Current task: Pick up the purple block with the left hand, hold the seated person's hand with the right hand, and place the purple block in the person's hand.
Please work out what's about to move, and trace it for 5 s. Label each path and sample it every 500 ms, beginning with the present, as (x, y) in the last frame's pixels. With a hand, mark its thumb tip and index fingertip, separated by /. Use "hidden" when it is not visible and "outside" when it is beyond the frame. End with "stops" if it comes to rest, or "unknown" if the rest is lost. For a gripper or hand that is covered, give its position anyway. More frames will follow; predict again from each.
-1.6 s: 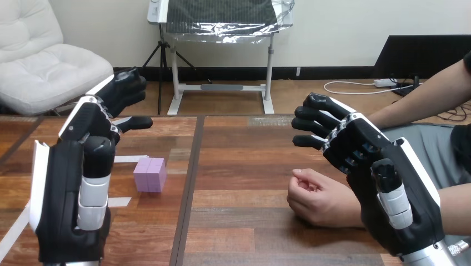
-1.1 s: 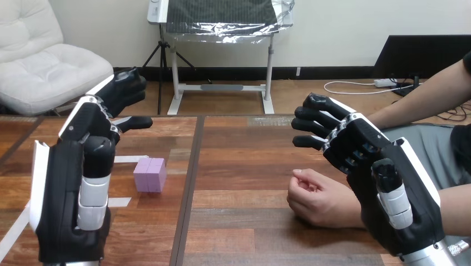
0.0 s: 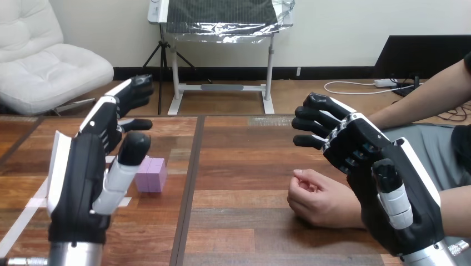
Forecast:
left robot hand: (139, 135)/(150, 77) (150, 121)/(155, 77) (160, 108)/(160, 77) (170, 104)/(164, 82) (178, 115)/(168, 96) (184, 127)/(171, 107) (190, 139)/(174, 118) (190, 148)/(170, 126) (187, 162)/(165, 137) (183, 176)/(159, 148) (180, 189)/(160, 152)

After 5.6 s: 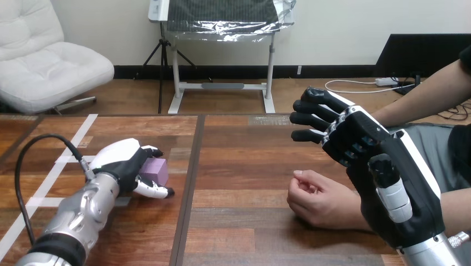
purple block: (152, 176) (152, 175) (152, 177) (153, 180) (153, 180) (153, 178) (162, 169) (173, 159) (179, 158) stops
left robot hand: (174, 193)/(163, 154) (164, 195)/(161, 157) (165, 194)/(160, 159) (165, 193)/(159, 162) (166, 193)/(158, 161) (166, 191)/(158, 159) (175, 184)/(166, 151) (186, 174)/(177, 140) (193, 173)/(182, 139) (196, 175)/(182, 139) (198, 174)/(182, 137)
right robot hand: (380, 157)/(305, 91) (380, 157)/(305, 91) (380, 156)/(305, 91) (380, 156)/(306, 91) (379, 156)/(306, 92) (377, 156)/(306, 93) (365, 159)/(304, 99) (351, 162)/(300, 106) (334, 173)/(298, 122) (323, 188)/(303, 138) (322, 203)/(314, 148)

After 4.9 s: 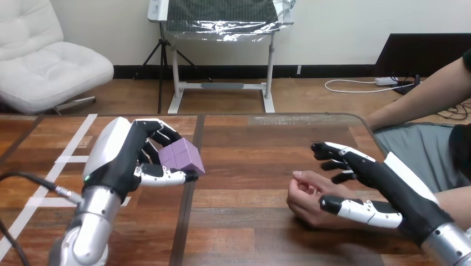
purple block: (182, 158) (183, 152) (180, 132) (176, 116) (173, 121) (172, 123) (170, 122) (168, 121) (165, 120) (163, 119) (161, 121)
left robot hand: (198, 176)/(182, 138) (200, 169)/(181, 131) (199, 150)/(174, 108) (198, 135)/(171, 87) (197, 140)/(166, 94) (195, 142)/(163, 96) (193, 141)/(160, 95) (191, 140)/(157, 94) (189, 139)/(153, 92) (186, 138)/(150, 92) (184, 139)/(147, 93)
right robot hand: (321, 201)/(311, 146) (328, 211)/(326, 154) (341, 208)/(342, 148) (351, 194)/(355, 129) (353, 196)/(359, 129) (355, 206)/(358, 139) (357, 215)/(356, 151) (359, 225)/(354, 162) (361, 231)/(353, 168) (363, 234)/(354, 171) (366, 236)/(354, 176)

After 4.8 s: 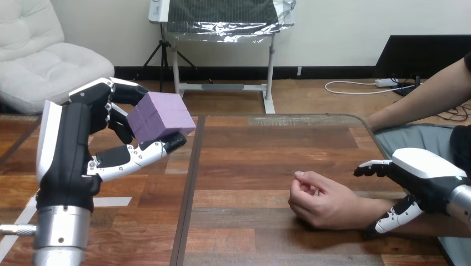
right robot hand: (365, 235)/(354, 173) (367, 237)/(355, 180) (367, 240)/(357, 189) (368, 242)/(358, 194) (369, 243)/(358, 194) (370, 244)/(358, 195) (375, 247)/(357, 195) (376, 248)/(357, 195) (374, 247)/(358, 195) (372, 245)/(359, 195) (370, 244)/(359, 195)

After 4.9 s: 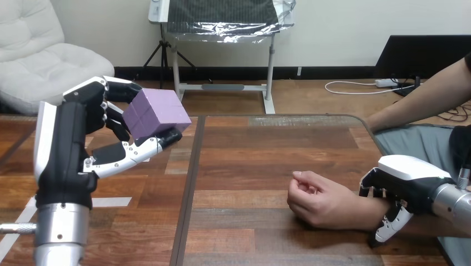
purple block: (156, 115) (159, 118) (170, 122) (180, 127) (191, 132) (194, 134) (203, 134) (217, 134) (230, 135) (242, 136) (247, 137)
left robot hand: (181, 134)/(143, 89) (182, 134)/(145, 92) (190, 138)/(157, 99) (199, 142)/(170, 106) (208, 146)/(183, 112) (210, 146)/(185, 114) (219, 145)/(195, 113) (232, 146)/(208, 113) (245, 147)/(223, 114) (256, 149)/(236, 116) (262, 150)/(246, 118)
right robot hand: (370, 244)/(360, 195) (369, 242)/(358, 193) (362, 232)/(352, 182) (355, 221)/(346, 170) (348, 211)/(341, 159) (345, 210)/(337, 157) (342, 209)/(333, 157) (335, 207)/(325, 155) (329, 204)/(318, 152) (325, 202)/(313, 151) (324, 203)/(313, 152)
human hand: (293, 173)/(302, 185) (291, 173)/(300, 184) (286, 158)/(278, 181) (281, 144)/(257, 178) (276, 130)/(236, 175) (273, 127)/(231, 179) (269, 126)/(226, 179) (265, 116)/(216, 173) (259, 111)/(215, 164) (253, 111)/(219, 160) (251, 116)/(226, 161)

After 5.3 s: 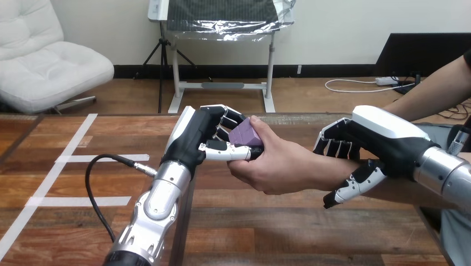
purple block: (249, 138) (249, 138) (251, 138) (251, 135) (252, 132) (253, 129) (254, 128) (255, 128) (256, 131) (255, 132) (254, 135)
left robot hand: (263, 151)/(247, 119) (264, 151)/(248, 119) (266, 151)/(250, 118) (267, 148)/(252, 116) (268, 144)/(254, 113) (269, 138)/(255, 110) (267, 128)/(255, 109) (258, 117)/(254, 110) (241, 108)/(252, 112) (235, 106)/(245, 112) (239, 106)/(245, 111)
human hand: (252, 117)/(228, 162) (254, 117)/(229, 162) (255, 117)/(230, 161) (258, 115)/(231, 152) (261, 112)/(231, 141) (264, 109)/(232, 132) (267, 107)/(233, 126) (268, 107)/(234, 124) (267, 109)/(235, 127) (266, 112)/(233, 129) (265, 114)/(232, 132)

